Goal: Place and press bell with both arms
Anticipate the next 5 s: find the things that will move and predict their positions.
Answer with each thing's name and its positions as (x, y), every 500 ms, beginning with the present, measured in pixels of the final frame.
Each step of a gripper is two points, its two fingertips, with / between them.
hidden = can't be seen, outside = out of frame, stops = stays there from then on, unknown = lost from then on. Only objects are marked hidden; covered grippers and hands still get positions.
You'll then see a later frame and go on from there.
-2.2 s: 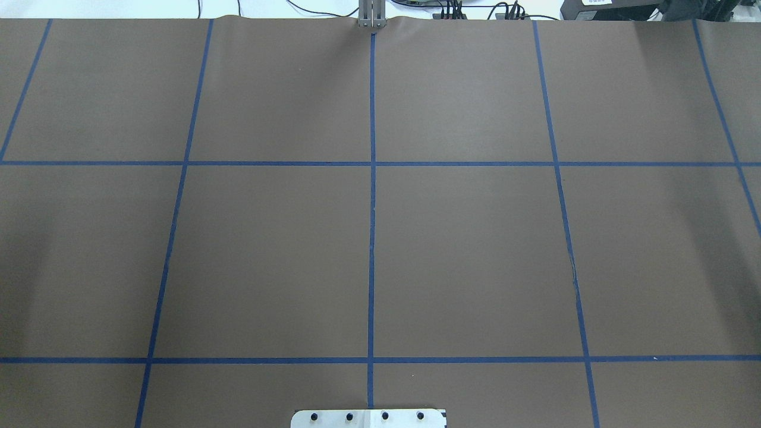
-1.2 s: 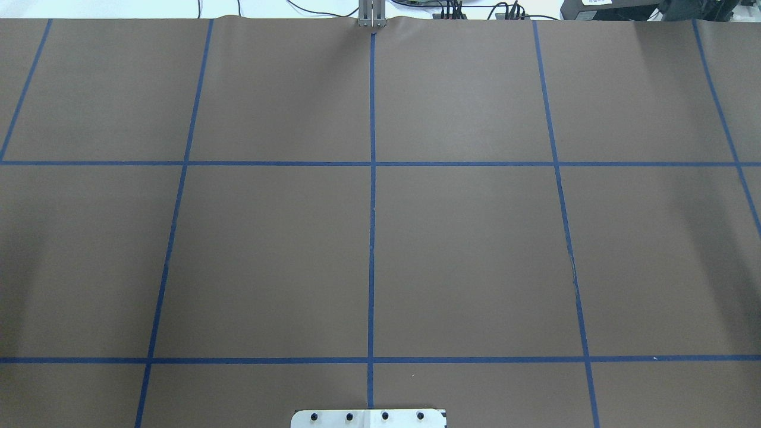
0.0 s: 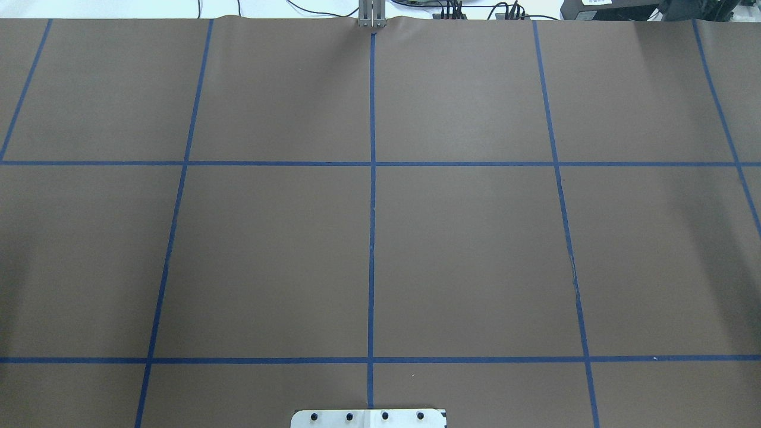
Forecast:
light blue call bell: hidden hidden hidden hidden hidden hidden (37, 195) (147, 167) (256, 161) (332, 167) (367, 176)
robot's left gripper: outside outside outside outside outside outside (14, 215)/(45, 216) (129, 168)/(162, 165) (256, 165)/(288, 160) (323, 174)/(353, 167) (355, 183)/(384, 176)

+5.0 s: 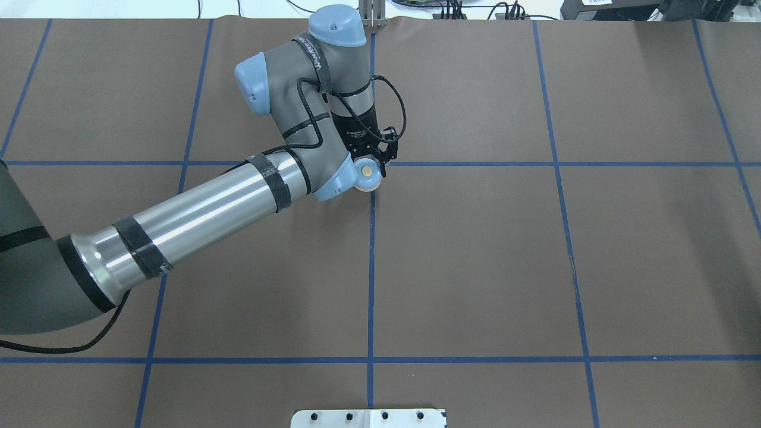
robot's left gripper: (354, 183)/(383, 175) (360, 186)/(389, 178) (359, 186)/(399, 176) (347, 144)/(390, 131) (280, 92)/(324, 80) (128, 77)/(170, 79) outside/(8, 111) outside outside outside outside
robot's right gripper: outside outside outside outside outside (692, 114)/(731, 109) (587, 112)/(631, 110) (499, 128)/(547, 123) (420, 159)/(469, 154) (380, 171)/(406, 168) (375, 168)/(375, 168)

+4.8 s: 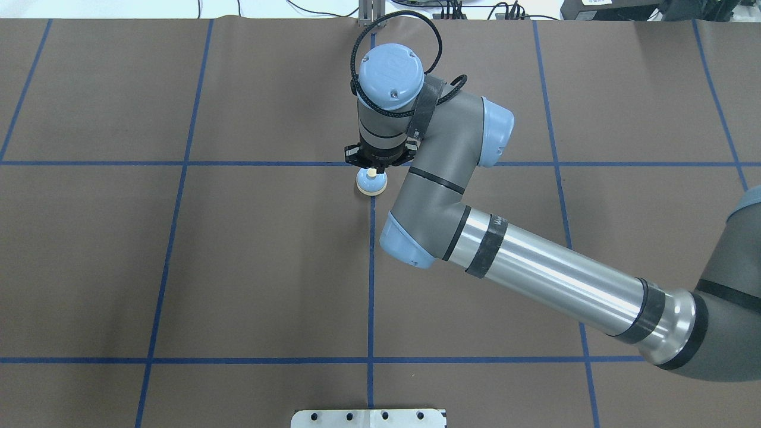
robot's right gripper: (377, 169)/(380, 169) (370, 166)/(370, 166) (370, 166)/(370, 166) (370, 168)/(370, 168) (371, 171)/(371, 171) (370, 173)/(370, 173) (364, 165)/(364, 165) (374, 144)/(380, 144) (479, 98)/(517, 96) (655, 76)/(696, 66) outside

